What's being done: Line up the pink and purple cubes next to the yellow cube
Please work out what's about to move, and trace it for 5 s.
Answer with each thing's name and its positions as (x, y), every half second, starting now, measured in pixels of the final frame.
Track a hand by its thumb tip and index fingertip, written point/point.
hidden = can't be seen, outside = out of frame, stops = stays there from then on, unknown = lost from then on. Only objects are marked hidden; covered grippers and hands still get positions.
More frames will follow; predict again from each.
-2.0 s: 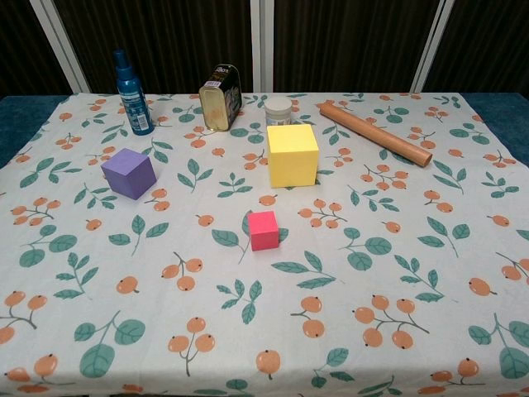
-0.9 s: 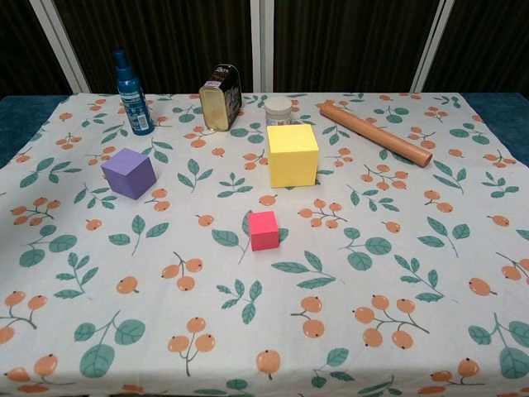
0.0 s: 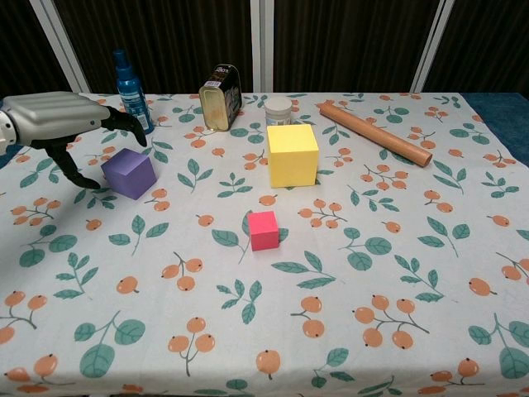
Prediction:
purple cube: (129, 174) (126, 175) (157, 153) (192, 144) (230, 149) (242, 155) (245, 159) (245, 159) (245, 159) (254, 158) (257, 157)
robot hand: (98, 187)/(145, 145) (109, 187)/(136, 152) (145, 169)/(159, 131) (181, 158)/(191, 122) (220, 162)/(229, 127) (233, 168)/(241, 133) (233, 170)/(247, 131) (212, 162)/(236, 112) (220, 156)/(244, 102) (235, 157)/(259, 103) (236, 155)/(260, 102)

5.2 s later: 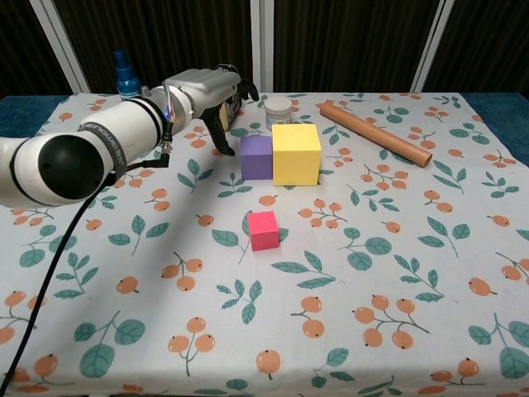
pink cube: (264, 231) (264, 231) (264, 231) (264, 231) (262, 230) (248, 213) (205, 163) (216, 170) (223, 175) stops
robot hand: (233, 154)/(257, 100) (212, 166)/(248, 106) (211, 207)/(274, 156) (226, 235)/(289, 201) (237, 239)/(283, 216) (233, 223)/(256, 197) (195, 173)/(206, 146) (198, 159)/(204, 135) (197, 169)/(211, 137) (210, 177)/(226, 130) (222, 182)/(240, 122)

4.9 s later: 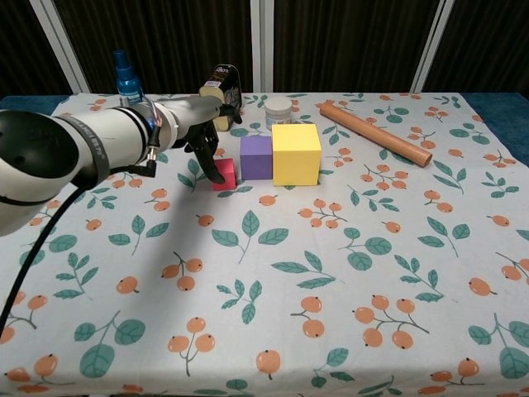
pink cube: (223, 175) (224, 174) (226, 168) (226, 165) (228, 164) (228, 163) (228, 163) (228, 163) (236, 162) stops
robot hand: (222, 182)/(240, 122) (220, 181)/(240, 121) (223, 175)/(241, 113) (222, 171)/(242, 109) (226, 171)/(245, 109) (215, 170)/(237, 106) (197, 168)/(224, 102) (203, 165)/(229, 102) (222, 165)/(247, 102) (200, 152)/(222, 84) (168, 136)/(187, 63)

